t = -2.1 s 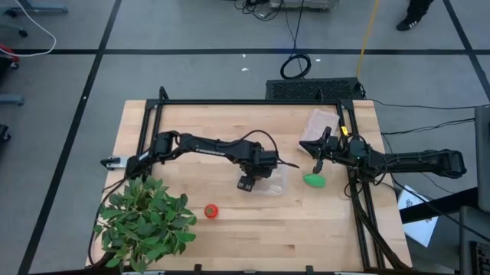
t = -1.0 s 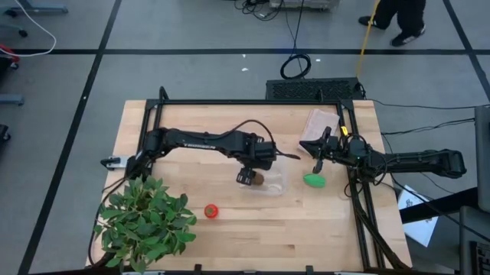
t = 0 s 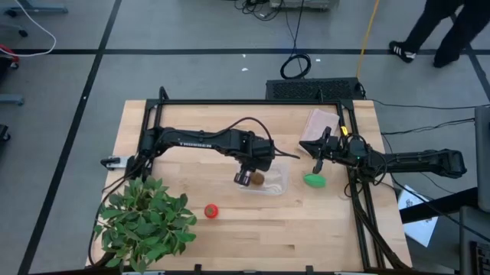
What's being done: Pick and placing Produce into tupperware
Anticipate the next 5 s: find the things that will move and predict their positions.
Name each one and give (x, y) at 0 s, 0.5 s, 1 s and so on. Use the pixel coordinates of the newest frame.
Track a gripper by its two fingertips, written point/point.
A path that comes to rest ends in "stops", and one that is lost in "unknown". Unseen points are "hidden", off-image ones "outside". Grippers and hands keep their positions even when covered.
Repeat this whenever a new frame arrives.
robot's left gripper: (257, 165)/(257, 165) (256, 146)/(256, 146) (243, 127)/(243, 127) (228, 117)/(228, 117) (203, 104)/(203, 104) (192, 110)/(192, 110) (188, 116)/(188, 116) (193, 129)/(193, 129) (202, 146)/(202, 146) (200, 147)/(200, 147) (198, 151)/(198, 151)

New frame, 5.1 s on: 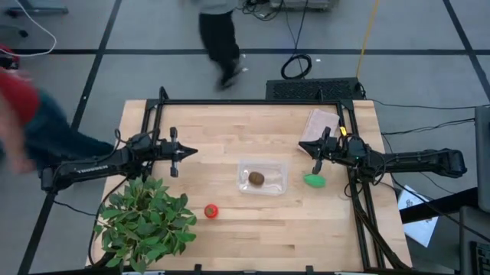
robot's right gripper: (299, 144)/(299, 144) (299, 164)/(299, 164) (298, 160)/(298, 160) (296, 155)/(296, 155) (303, 147)/(303, 147) (305, 150)/(305, 150) (307, 156)/(307, 156) (314, 161)/(314, 161) (320, 167)/(320, 167) stops

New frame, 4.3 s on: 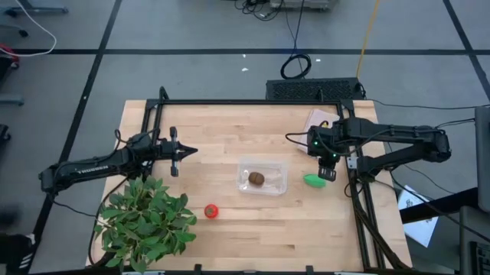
robot's right gripper: (320, 167)/(320, 167) (320, 168)/(320, 166) (319, 172)/(321, 163) (315, 174)/(317, 165) (312, 175)/(314, 165) (315, 180)/(317, 171) (314, 183)/(316, 174) stops

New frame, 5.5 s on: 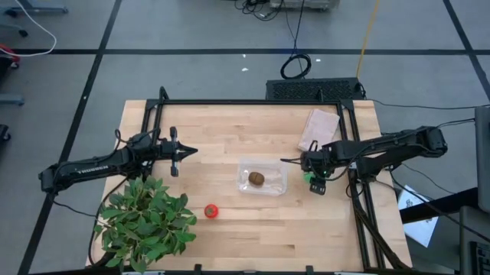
green toy vegetable: (314, 178) (313, 172) (311, 167) (310, 165) (309, 161) (303, 153) (288, 143) (273, 133) (266, 128) (264, 127) (263, 132)
robot's right gripper: (312, 183)/(314, 175) (312, 177)/(314, 169) (312, 171)/(314, 162) (311, 170)/(313, 161) (312, 163)/(314, 154) (312, 162)/(314, 153) (285, 154)/(286, 145) (267, 142)/(268, 131) (265, 131)/(265, 120) (264, 130)/(264, 119) (264, 135)/(265, 124)

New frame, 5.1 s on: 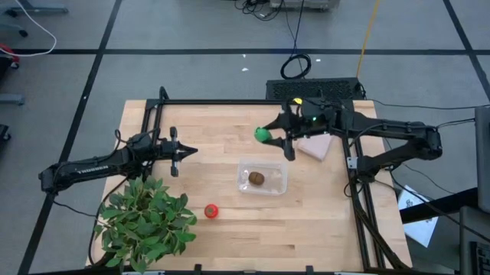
green toy vegetable: (263, 135) (263, 150) (267, 158) (272, 164) (271, 166) (271, 167) (270, 170) stops
robot's right gripper: (264, 141)/(264, 130) (261, 156)/(260, 146) (267, 162)/(267, 152) (272, 168)/(272, 159) (271, 170)/(272, 161) (272, 171)/(272, 162) (271, 174)/(271, 165) stops

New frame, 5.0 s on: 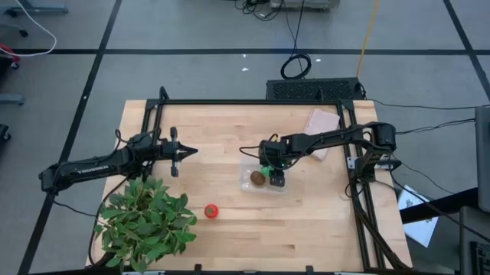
robot's right gripper: (270, 175)/(271, 167) (271, 176)/(272, 167) (270, 175)/(271, 167) (270, 175)/(271, 167) (272, 177)/(273, 165) (270, 173)/(271, 161) (272, 169)/(274, 157) (276, 165)/(277, 162) (278, 165)/(278, 165) (280, 161)/(280, 161) (292, 150)/(292, 150)

